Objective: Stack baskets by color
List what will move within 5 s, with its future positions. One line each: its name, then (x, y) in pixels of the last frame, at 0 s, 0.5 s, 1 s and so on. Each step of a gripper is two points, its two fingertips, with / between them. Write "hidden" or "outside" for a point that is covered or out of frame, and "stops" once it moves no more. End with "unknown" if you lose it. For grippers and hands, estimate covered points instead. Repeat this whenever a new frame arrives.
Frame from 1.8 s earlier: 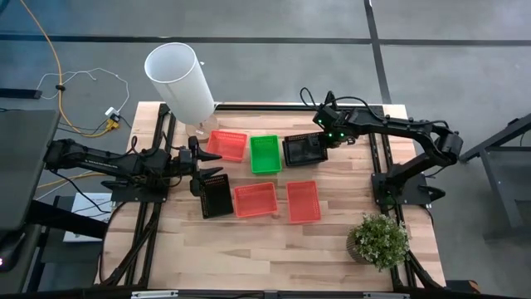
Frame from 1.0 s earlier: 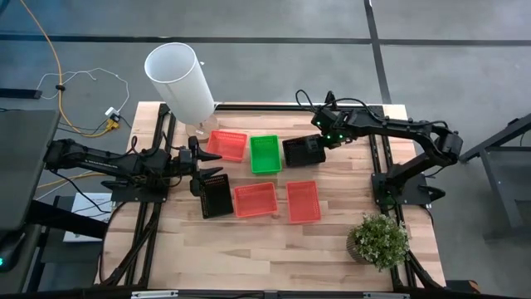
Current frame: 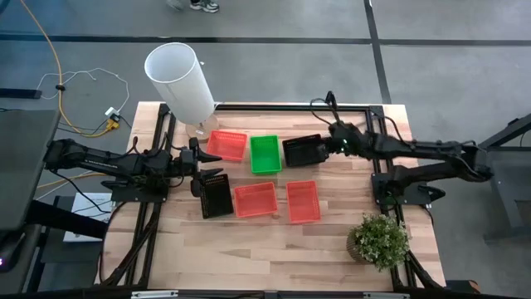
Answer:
robot's left gripper: (222, 159)/(223, 169) (222, 159)/(223, 168) (222, 158)/(223, 168) (222, 160)/(223, 170) (223, 161)/(223, 171) (223, 161)/(223, 171) (223, 161)/(223, 171) (221, 177)/(219, 187) (219, 208)/(215, 222) (222, 210)/(221, 222) (221, 212)/(220, 222)
robot's right gripper: (320, 140)/(321, 140) (318, 143)/(318, 143) (309, 135)/(309, 135) (295, 159)/(295, 159) (291, 164)/(291, 164) stops

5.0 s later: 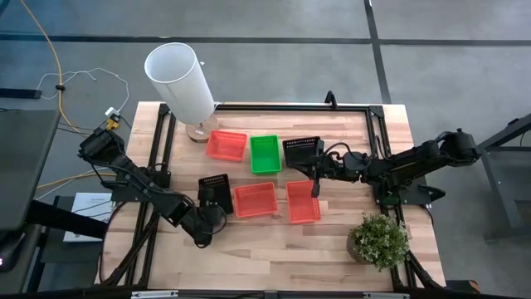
black plastic basket: (216, 196) (215, 196) (243, 179) (270, 162) (291, 153) (304, 149) (306, 150) (303, 154) (301, 157) stops
robot's left gripper: (221, 212)/(220, 222) (210, 216)/(210, 216) (219, 188)/(219, 188) (249, 165)/(249, 165) (271, 154)/(271, 154) (290, 153)/(290, 153) (285, 154)/(285, 154) (282, 158)/(282, 158) (284, 161)/(282, 162) (290, 150)/(282, 155) (292, 143)/(285, 150)
robot's right gripper: (290, 165)/(290, 165) (290, 170)/(290, 170) (296, 177)/(296, 177) (301, 187)/(301, 187) (303, 190)/(303, 190) (302, 192)/(302, 192) (300, 193)/(300, 193) (299, 192)/(299, 192) stops

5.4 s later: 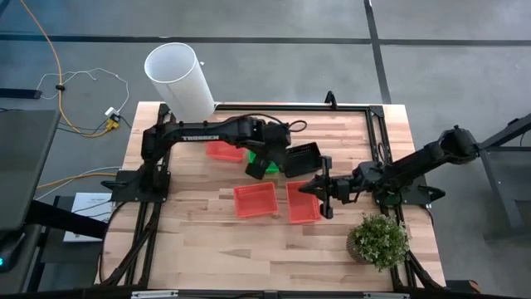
robot's left gripper: (275, 152)/(270, 161) (261, 167)/(259, 174) (227, 163)/(227, 170) (218, 165)/(218, 172) (219, 165)/(219, 172) (219, 165)/(219, 172) (226, 170)/(226, 176) (225, 155)/(229, 167) (224, 154)/(227, 166) (221, 151)/(223, 163) (223, 156)/(224, 162)
robot's right gripper: (299, 191)/(299, 191) (305, 192)/(305, 192) (304, 189)/(304, 189) (301, 177)/(301, 177) stops

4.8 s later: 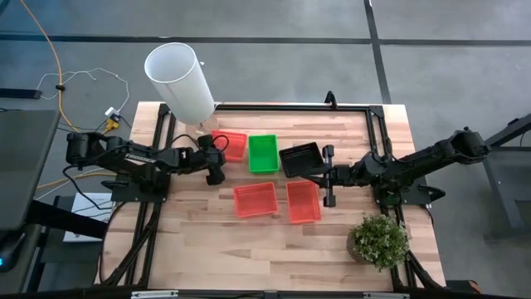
red plastic basket: (227, 145) (220, 145) (235, 166) (248, 185) (253, 195) (252, 196) (251, 198) (251, 199) stops
robot's left gripper: (223, 152)/(225, 162) (221, 159)/(221, 160) (225, 168)/(225, 168) (248, 205)/(248, 205) (255, 210)/(255, 210) (252, 211)/(252, 211) (250, 212)/(250, 212) (252, 212)/(252, 215) (251, 200)/(251, 210) (234, 192)/(237, 202) (242, 174)/(242, 184)

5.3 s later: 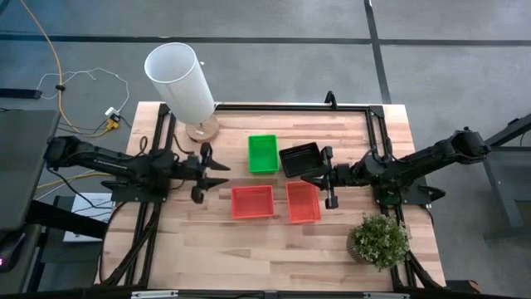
robot's left gripper: (231, 170)/(230, 179) (219, 169)/(217, 179) stops
robot's right gripper: (301, 178)/(301, 178) (301, 178)/(301, 178) (300, 176)/(300, 176) (298, 177)/(298, 177) (287, 195)/(288, 185) (308, 198)/(315, 192) (309, 200)/(316, 194) stops

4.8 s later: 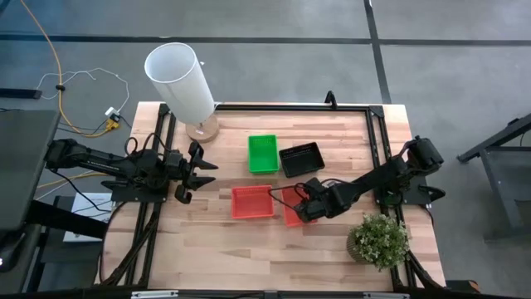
red plastic basket: (252, 202) (252, 202) (252, 202) (252, 202) (256, 204) (261, 206) (265, 208) stops
red plastic basket: (252, 202) (252, 202) (252, 202) (252, 202) (256, 204) (261, 207) (265, 209) stops
red plastic basket: (299, 205) (306, 210) (284, 204) (261, 199) (259, 200) (263, 204) (266, 207) stops
robot's right gripper: (304, 201)/(312, 196) (313, 199)/(314, 199) (302, 189)/(302, 189) (264, 179)/(264, 179) (248, 191)/(248, 191) (255, 195)/(255, 195) (260, 198)/(260, 198) (261, 203)/(258, 196) (276, 199)/(273, 189) (281, 199)/(279, 188) (295, 212)/(294, 202)

